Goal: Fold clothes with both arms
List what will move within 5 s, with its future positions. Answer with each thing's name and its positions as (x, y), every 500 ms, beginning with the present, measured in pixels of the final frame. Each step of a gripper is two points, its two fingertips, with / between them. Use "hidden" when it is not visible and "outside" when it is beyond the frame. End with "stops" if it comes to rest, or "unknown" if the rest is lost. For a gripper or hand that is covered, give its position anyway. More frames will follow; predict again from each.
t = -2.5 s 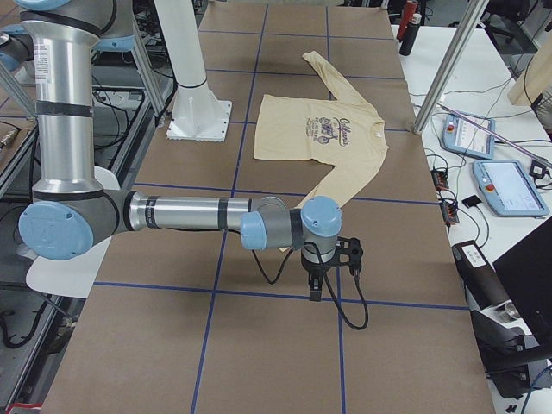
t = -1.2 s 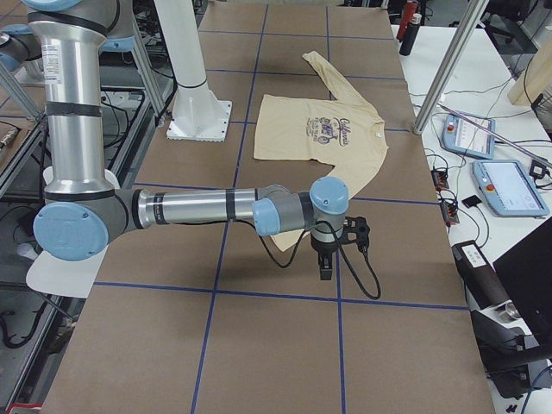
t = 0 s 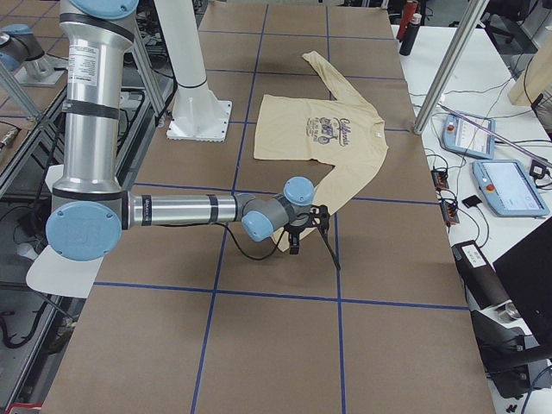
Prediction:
cream long-sleeve printed shirt: (325, 141) (325, 141) (325, 141) (325, 141) (325, 140) (325, 139) (326, 137) (325, 133) (325, 129) stops
robot's right gripper: (292, 226)/(293, 250) (283, 230)/(284, 252) (282, 234)/(283, 255) (281, 239)/(282, 253) (282, 241)/(282, 244) (288, 230)/(288, 231) (305, 198)/(305, 199) (341, 134)/(342, 135) (355, 94)/(355, 95) (347, 91)/(348, 91) (352, 97)/(352, 97)

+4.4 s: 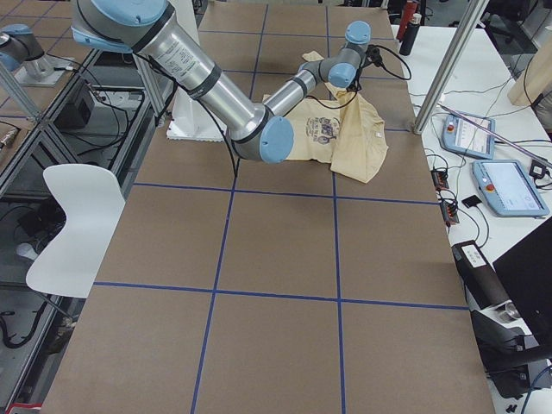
robot's left gripper: outside/(319, 4) outside/(320, 4) outside/(320, 4) outside/(320, 4) (326, 3)/(322, 9) (322, 23)/(321, 30) (315, 43)/(316, 51) (312, 46)/(313, 54) (311, 48)/(312, 56) (311, 51)/(311, 58) (311, 53)/(311, 56)
robot's right gripper: (348, 90)/(349, 91) (350, 96)/(351, 96) (356, 93)/(356, 93) (354, 81)/(360, 91) (347, 81)/(353, 96) (344, 99)/(346, 116) (337, 119)/(339, 136) (332, 127)/(335, 144) stops

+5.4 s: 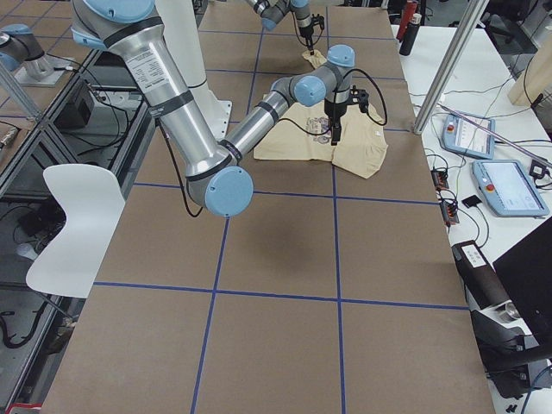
robot's left gripper: (311, 55)/(311, 55) (311, 56)/(311, 56) (332, 50)/(332, 50) (344, 41)/(344, 41) (332, 66)/(333, 66) (334, 104)/(334, 104) (328, 119)/(328, 119) (323, 124)/(325, 124) (327, 112)/(329, 112) (321, 103)/(324, 104) (306, 88)/(308, 92)
robot's right gripper: (330, 128)/(333, 145) (330, 131)/(333, 148) (324, 144)/(326, 161) (321, 149)/(322, 167) (321, 154)/(322, 172) (323, 155)/(323, 173) (324, 157)/(324, 175) (324, 157)/(325, 175) (325, 153)/(327, 172) (320, 155)/(322, 175) (301, 156)/(300, 177)

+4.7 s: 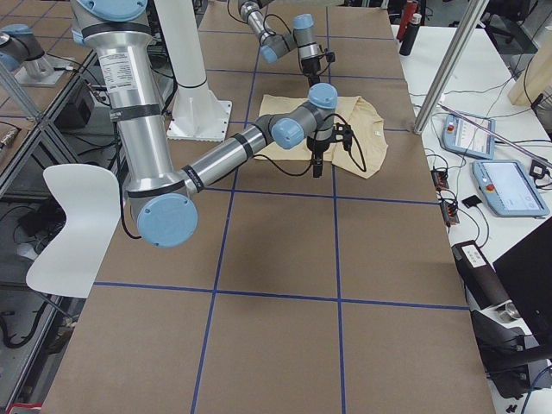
robot's left gripper: (315, 99)/(318, 101) (303, 85)/(304, 91) (297, 81)/(297, 85) (295, 79)/(294, 83) (295, 78)/(294, 82) (294, 78)/(294, 82) (294, 78)/(294, 82) (294, 78)/(294, 81) (294, 78)/(293, 81) (283, 88)/(282, 94) (278, 90)/(278, 98)
robot's right gripper: (315, 156)/(315, 176) (294, 156)/(292, 176) (272, 146)/(270, 164) (255, 147)/(253, 163) (258, 144)/(257, 159) (259, 147)/(257, 161) (257, 151)/(256, 163) (257, 156)/(256, 160) (256, 154)/(256, 154) (257, 145)/(257, 146) (261, 140)/(261, 141)

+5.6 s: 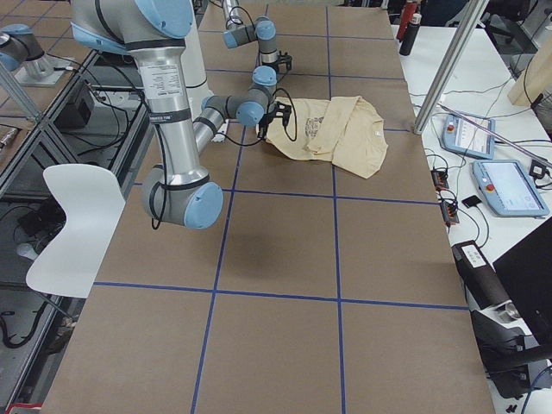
cream long-sleeve printed shirt: (326, 131) (326, 131) (327, 131) (327, 131) (327, 131) (327, 131) (327, 130) (326, 130) (318, 127) (304, 123) (292, 119)
robot's left gripper: (274, 91)/(274, 99) (271, 93)/(270, 100) (269, 94)/(268, 101) (267, 94)/(266, 101) (264, 96)/(263, 102) (263, 98)/(263, 101) (263, 99)/(263, 101) (263, 97)/(263, 97) (253, 80)/(253, 80) (231, 68)/(231, 68) (229, 65)/(229, 65)
robot's right gripper: (263, 139)/(263, 140) (264, 139)/(264, 140) (266, 139)/(266, 139) (267, 139)/(267, 139) (267, 139)/(267, 140) (268, 139)/(268, 140) (268, 140)/(268, 140) (269, 140)/(269, 140) (262, 137)/(262, 138) (243, 131)/(242, 131) (246, 125)/(246, 126)

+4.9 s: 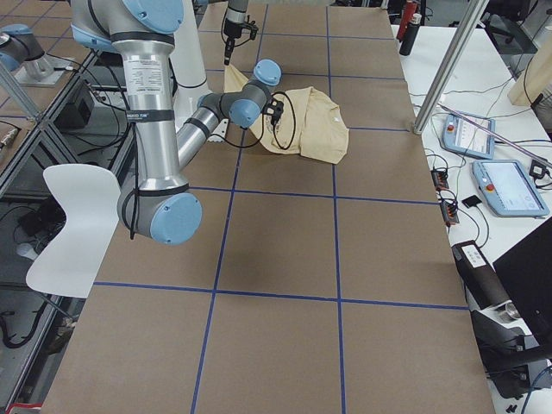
cream long-sleeve printed shirt: (292, 119) (300, 120) (309, 121) (310, 120) (312, 121) stops
robot's left gripper: (227, 65)/(227, 66) (255, 59)/(255, 59) (286, 52)/(286, 52) (294, 49)/(294, 49) (303, 62)/(303, 62) (313, 74)/(314, 74) (322, 74)/(322, 74) (326, 78)/(326, 78) (327, 78)/(327, 78) (323, 83)/(323, 83) (322, 85)/(322, 85)
robot's right gripper: (243, 126)/(243, 126) (278, 120)/(278, 120) (297, 120)/(297, 121) (305, 122)/(305, 122) (320, 124)/(320, 125) (334, 135)/(334, 135) (339, 139)/(339, 140) (341, 142)/(341, 143) (342, 142)/(342, 142) (338, 140)/(338, 140) (338, 139)/(337, 142)

